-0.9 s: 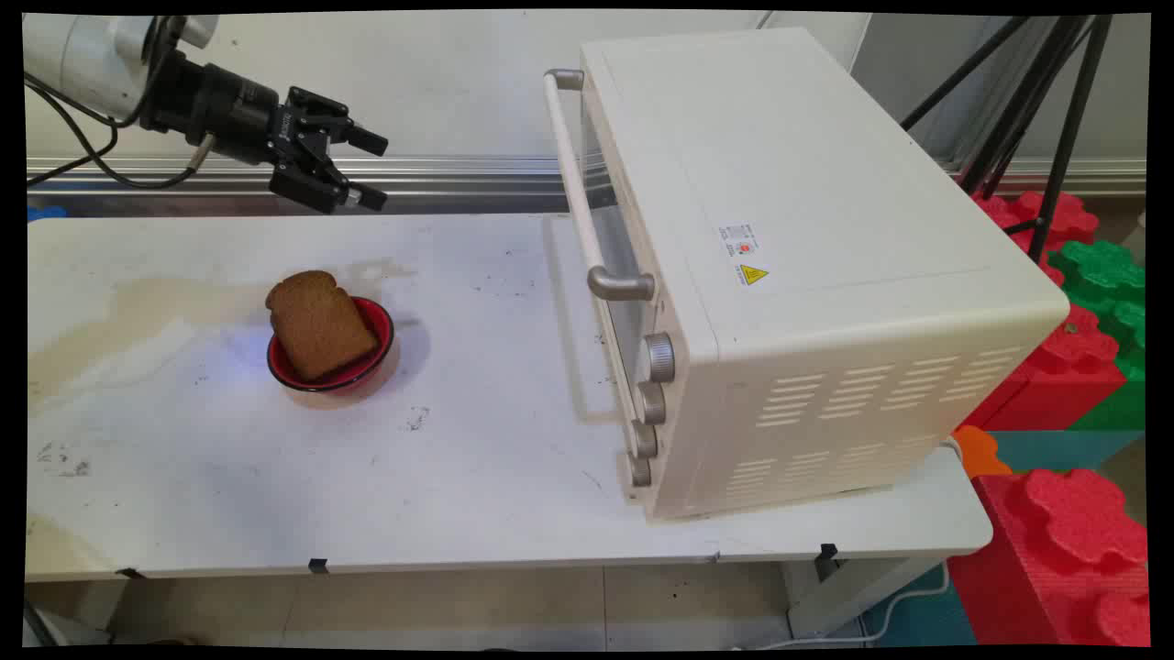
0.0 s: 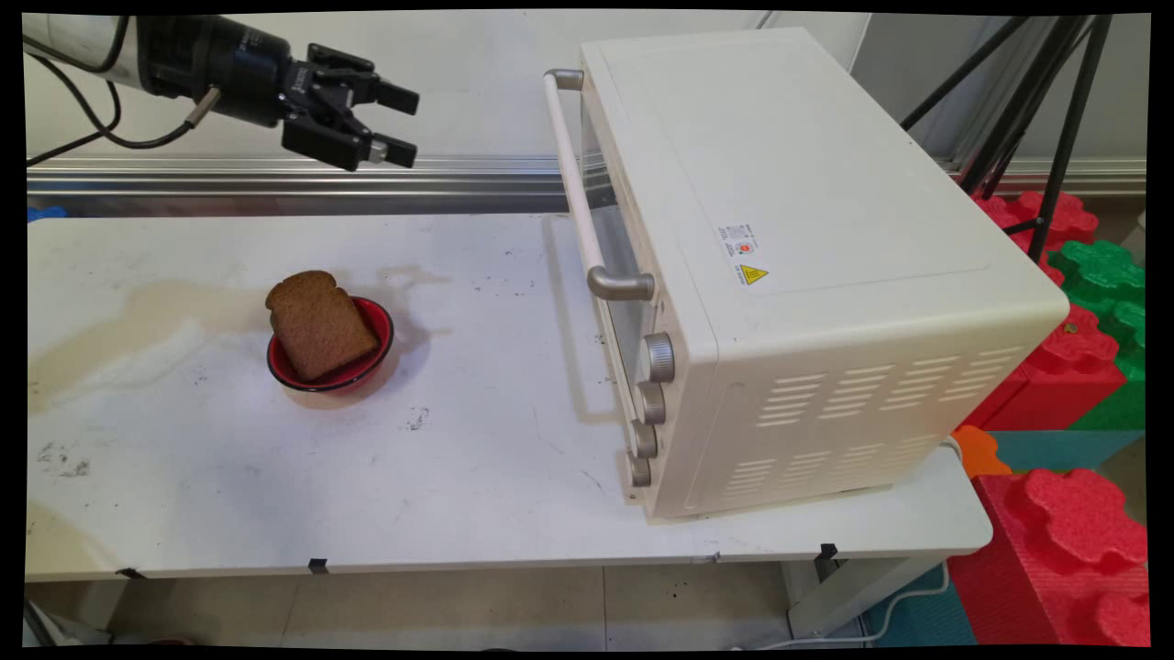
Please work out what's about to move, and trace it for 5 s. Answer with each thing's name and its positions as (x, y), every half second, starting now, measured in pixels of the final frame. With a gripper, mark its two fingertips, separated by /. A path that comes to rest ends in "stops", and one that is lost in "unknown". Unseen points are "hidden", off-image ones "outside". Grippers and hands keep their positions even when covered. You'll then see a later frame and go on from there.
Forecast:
glass oven door with white handle: (607, 251) (607, 251) (607, 251) (607, 251) (607, 251) (607, 251) (602, 252) (588, 255) (574, 257) (558, 265) (538, 280)
black robot gripper: (413, 156)/(416, 103) (456, 150)/(458, 96) (499, 146)/(498, 96) (546, 142)/(545, 112) (570, 142)/(561, 140) (584, 157)/(571, 158) (584, 172)/(570, 173) (564, 184)/(552, 185) (543, 197)/(533, 197) (517, 218)/(508, 217) (485, 250)/(477, 247)

